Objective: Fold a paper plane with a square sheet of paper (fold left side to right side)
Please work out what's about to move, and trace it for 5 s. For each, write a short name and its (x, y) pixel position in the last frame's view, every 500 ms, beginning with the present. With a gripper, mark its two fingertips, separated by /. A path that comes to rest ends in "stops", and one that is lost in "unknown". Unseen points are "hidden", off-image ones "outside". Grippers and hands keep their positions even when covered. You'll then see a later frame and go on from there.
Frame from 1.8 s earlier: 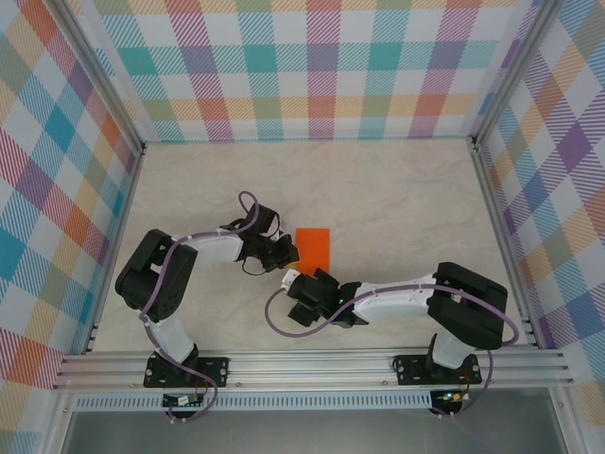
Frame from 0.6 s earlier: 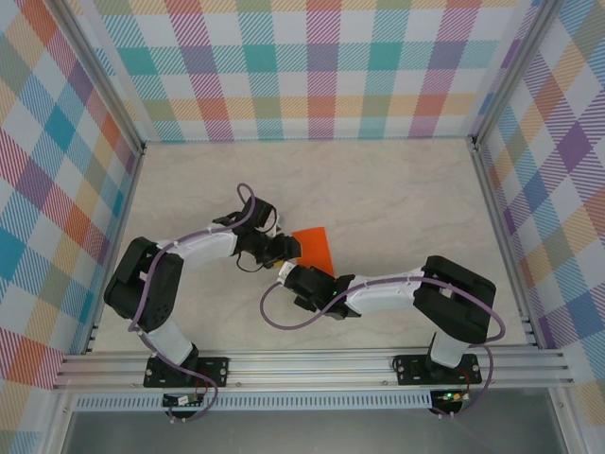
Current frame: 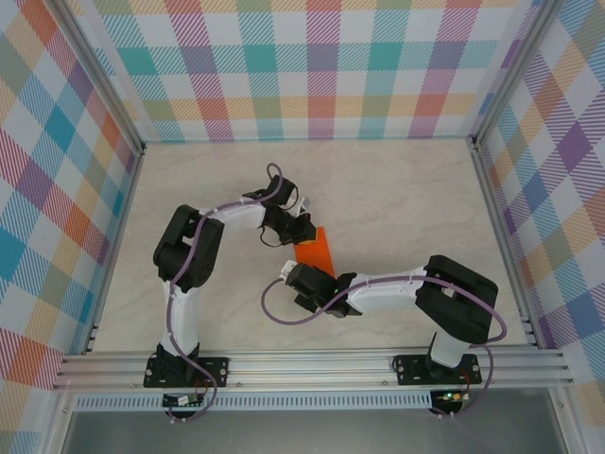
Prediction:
robot's left gripper: (316, 241)/(316, 241) (319, 245)/(319, 245) (320, 245)/(320, 245) (320, 245)/(320, 245) (320, 245)/(320, 245) (321, 245)/(321, 245) (320, 245)/(321, 245) (297, 228)/(300, 227) (311, 255)/(311, 255) (314, 261)/(314, 261) (312, 266)/(312, 266)
robot's right gripper: (304, 284)/(304, 284) (306, 286)/(306, 286) (317, 271)/(317, 271) (321, 262)/(321, 262) stops

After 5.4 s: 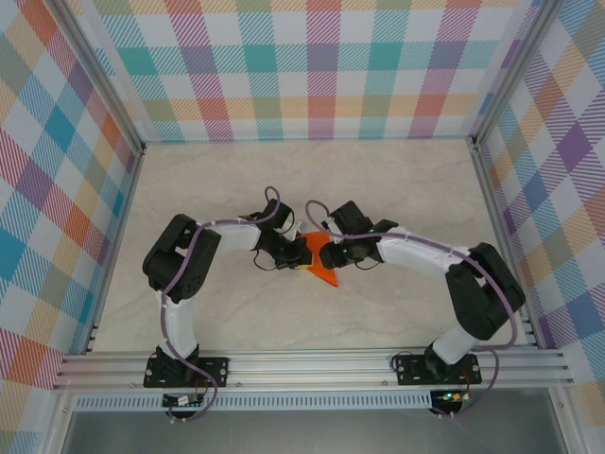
robot's left gripper: (312, 266)/(312, 266) (312, 266)/(312, 266) (312, 266)/(312, 266) (312, 266)/(312, 266) (312, 266)/(312, 266) (312, 266)/(312, 266) (313, 266)/(313, 266) (313, 266)/(313, 266) (313, 266)/(313, 266) (321, 271)/(321, 271) (325, 280)/(325, 280)
robot's right gripper: (325, 259)/(336, 255) (321, 279)/(328, 279) (320, 283)/(326, 283) (322, 283)/(326, 284) (323, 284)/(327, 284) (325, 287)/(329, 287) (334, 293)/(337, 293) (333, 279)/(335, 279) (332, 284)/(332, 285) stops

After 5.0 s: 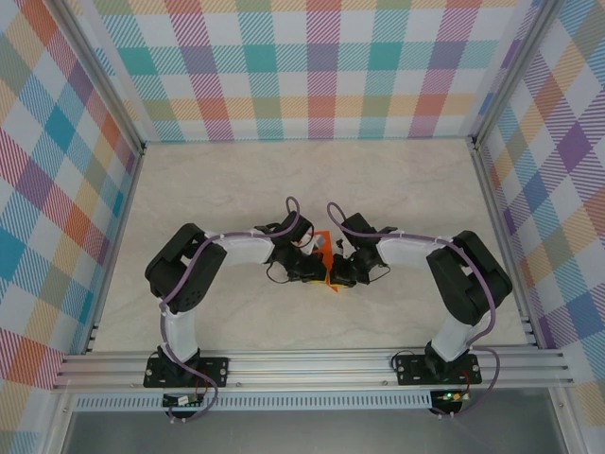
robot's left gripper: (325, 280)/(325, 280) (324, 280)/(324, 280) (310, 269)/(310, 269) (297, 261)/(297, 261) (277, 251)/(286, 247) (293, 261)/(304, 255) (300, 259)/(311, 254) (308, 254)/(308, 254) (309, 252)/(309, 252) stops
robot's right gripper: (332, 285)/(332, 285) (333, 285)/(333, 285) (333, 285)/(333, 285) (332, 285)/(333, 285) (333, 269)/(350, 270) (335, 271)/(357, 269) (334, 266)/(356, 265) (336, 262)/(362, 260) (348, 255)/(380, 251) (334, 285)/(362, 269) (325, 288)/(348, 271)

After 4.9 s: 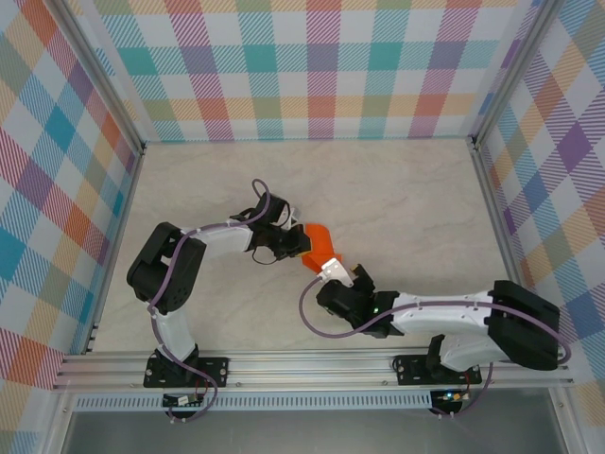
robot's left gripper: (312, 250)/(312, 250) (312, 250)/(312, 250) (312, 250)/(312, 250) (312, 247)/(314, 246) (307, 247)/(315, 244) (286, 235)/(302, 228) (276, 255)/(292, 248) (290, 265)/(302, 260) (307, 260)/(318, 256) (313, 260)/(322, 257) (316, 259)/(326, 256)
robot's right gripper: (326, 289)/(350, 271) (320, 277)/(340, 262) (323, 270)/(338, 259) (326, 269)/(335, 262) (329, 269)/(334, 266) (328, 271)/(333, 268) (331, 275)/(335, 273) (335, 276)/(338, 275) (332, 276)/(335, 275) stops

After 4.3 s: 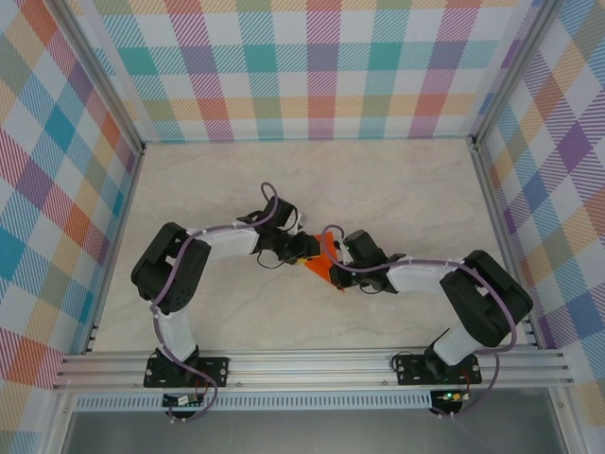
robot's right gripper: (332, 275)/(334, 274) (331, 275)/(334, 274) (330, 274)/(333, 274) (328, 273)/(334, 273) (335, 259)/(341, 260) (330, 259)/(335, 260) (328, 257)/(333, 258) (329, 259)/(331, 259) (333, 260)/(333, 260) (336, 261)/(336, 261) (337, 262)/(337, 262)

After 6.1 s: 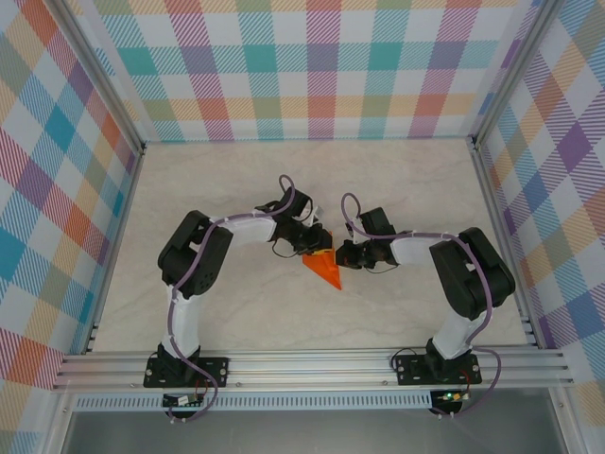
robot's left gripper: (329, 251)/(333, 249) (326, 253)/(330, 252) (325, 255)/(329, 253) (325, 255)/(329, 253) (325, 255)/(329, 253) (325, 255)/(329, 253) (325, 255)/(329, 254) (325, 255)/(329, 254) (325, 255)/(329, 254) (322, 252)/(326, 251) (308, 231)/(311, 229)
robot's right gripper: (335, 262)/(335, 262) (335, 262)/(335, 262) (337, 257)/(343, 257) (327, 271)/(331, 272) (328, 276)/(331, 277) (330, 280)/(333, 281) (332, 284)/(334, 285) (343, 297)/(346, 298) (332, 276)/(333, 276) (334, 281)/(334, 281) (334, 281)/(334, 281)

